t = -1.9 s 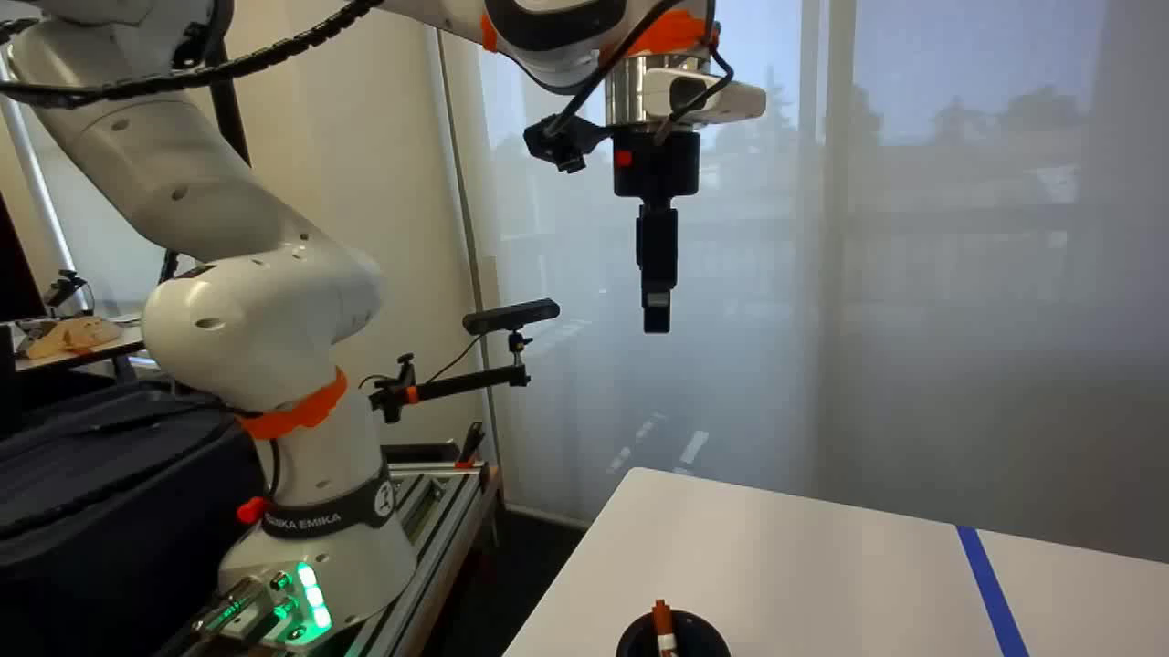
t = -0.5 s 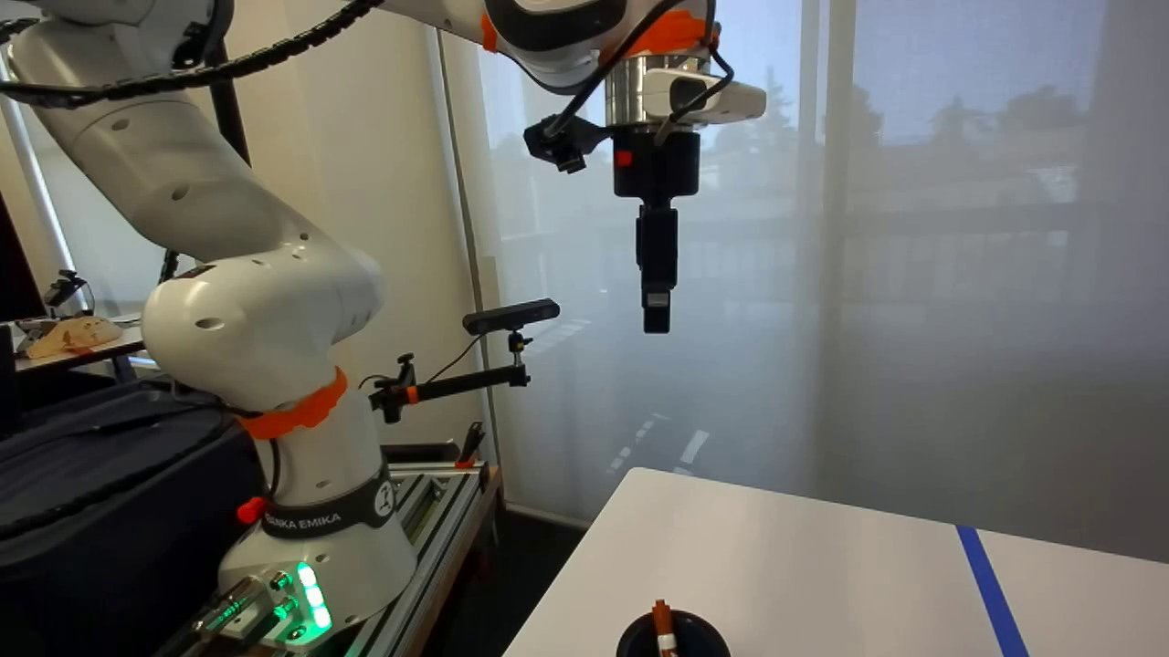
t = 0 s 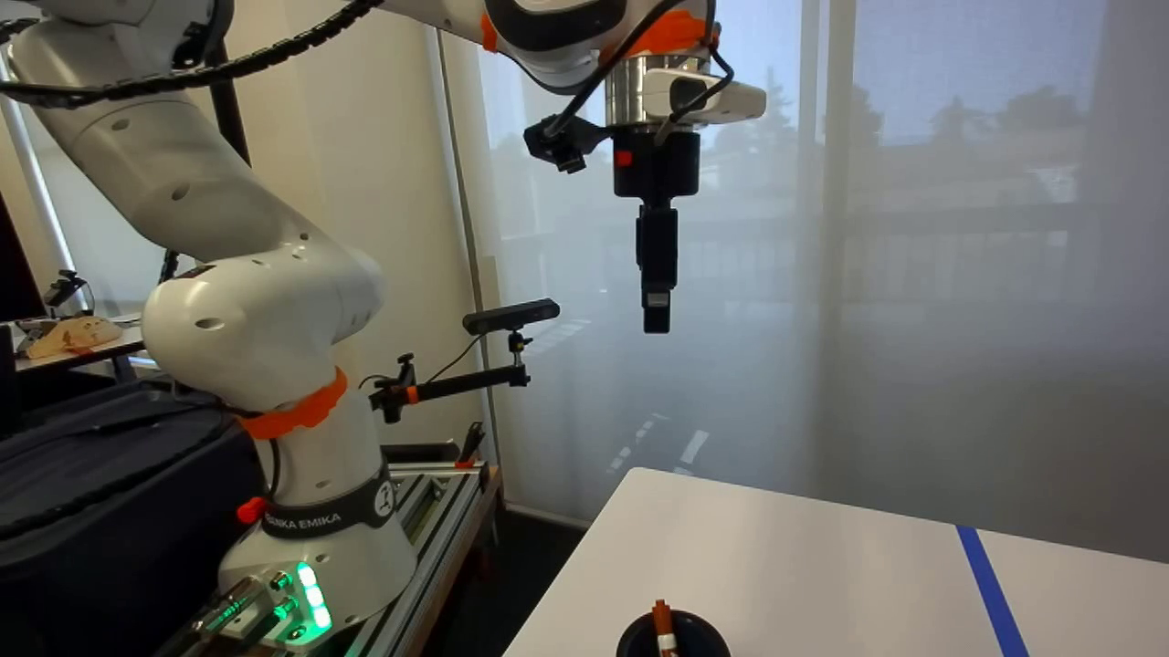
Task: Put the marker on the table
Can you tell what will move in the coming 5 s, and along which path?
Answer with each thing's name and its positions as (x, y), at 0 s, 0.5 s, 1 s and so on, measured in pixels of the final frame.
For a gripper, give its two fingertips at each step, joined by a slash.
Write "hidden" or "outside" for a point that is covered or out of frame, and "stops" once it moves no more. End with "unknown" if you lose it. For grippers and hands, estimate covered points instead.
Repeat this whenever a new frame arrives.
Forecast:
gripper: (658, 333)/(653, 311) (664, 398)/(690, 363) (653, 544)/(711, 488) (631, 558)/(718, 520) (544, 545)/(641, 535) (552, 536)/(646, 530) (574, 546)/(666, 550) (606, 572)/(703, 582) (595, 601)/(689, 616) (594, 619)/(686, 636) (596, 623)/(670, 637)

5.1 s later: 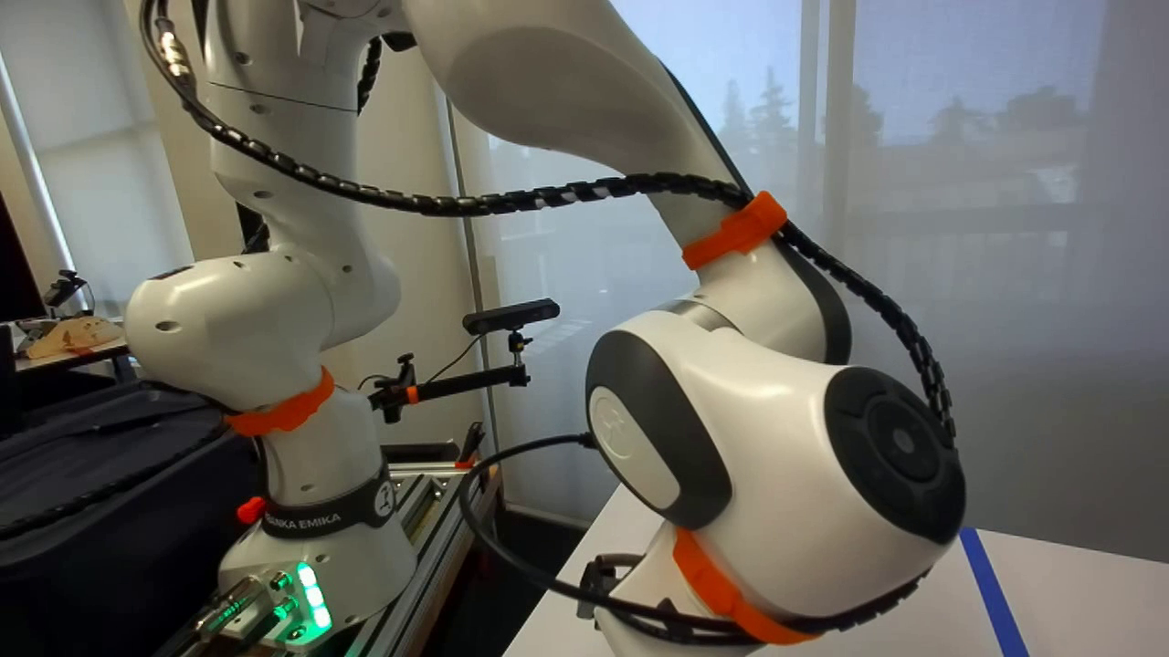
gripper: (597, 623)/(667, 635) (598, 613)/(671, 619) (592, 614)/(684, 620) (618, 628)/(711, 619) (624, 655)/(712, 637) outside/(693, 646) outside outside outside (660, 607)/(678, 600) (616, 554)/(628, 542)

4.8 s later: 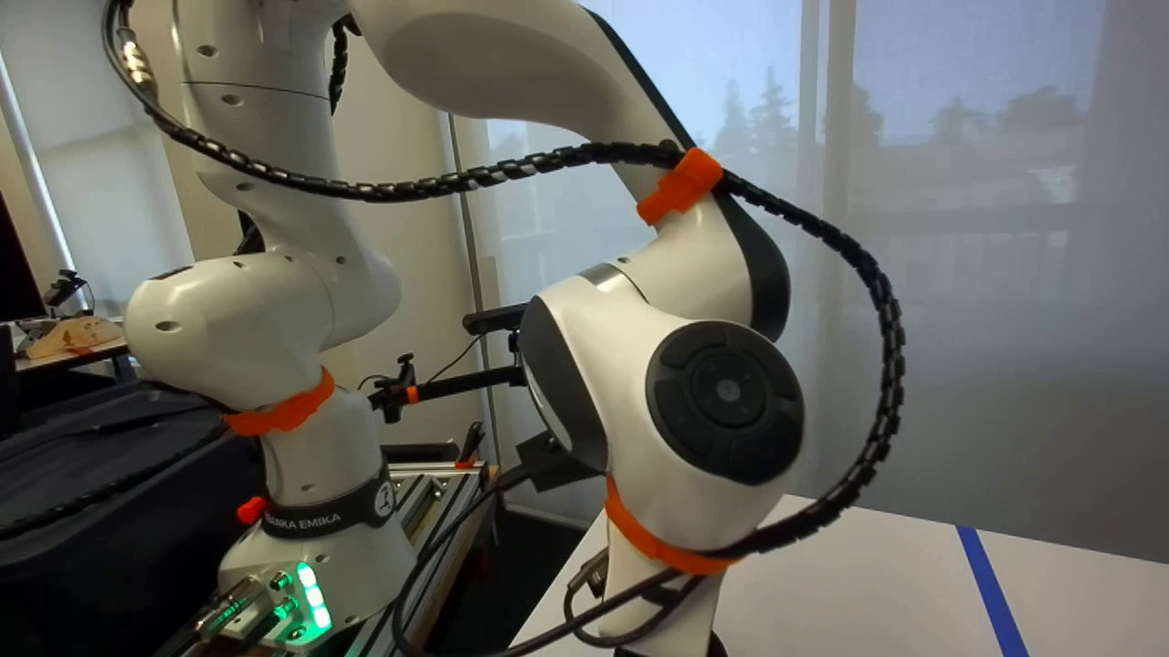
orange and white marker: hidden hidden hidden hidden hidden hidden (823, 541) (854, 579) (868, 608) hidden hidden
dark blue mug: (672, 650) (668, 624) (671, 612) stops
gripper: (634, 569)/(649, 559) (604, 549)/(613, 536) (637, 543)/(644, 529) (666, 520)/(672, 505) (702, 492)/(707, 479) (767, 507)/(769, 493) (813, 557)/(812, 541) (852, 590)/(848, 573) (874, 639)/(869, 622) outside/(870, 634) outside/(882, 596)

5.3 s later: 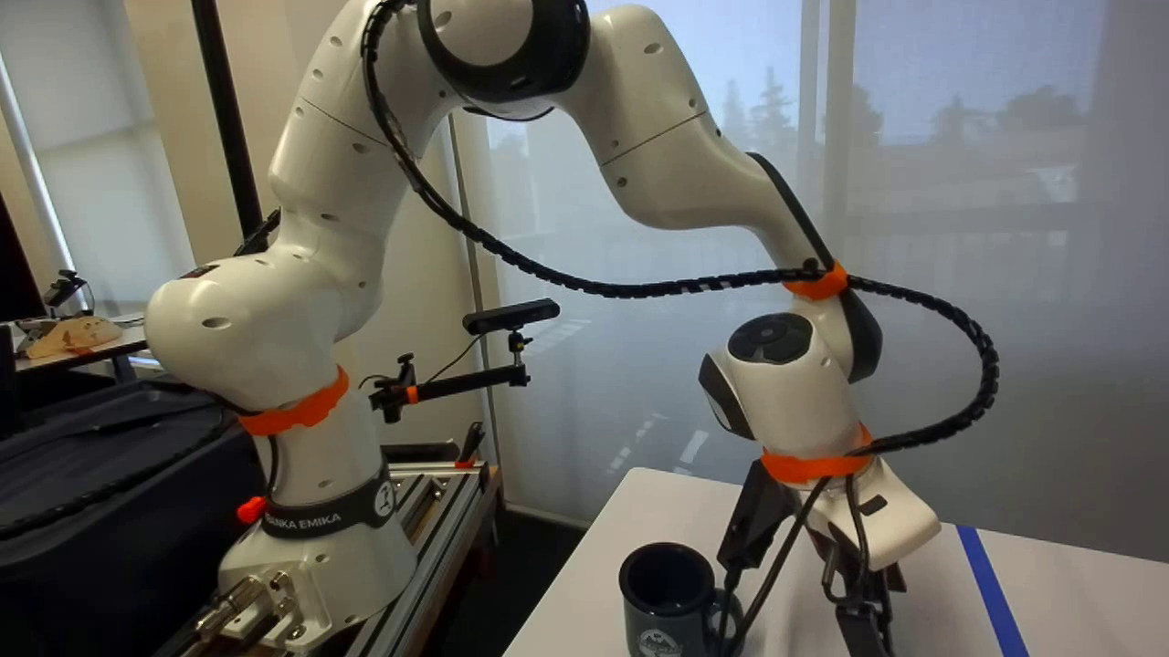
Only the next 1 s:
gripper: outside/(896, 593) outside/(880, 598) (840, 601)/(856, 529)

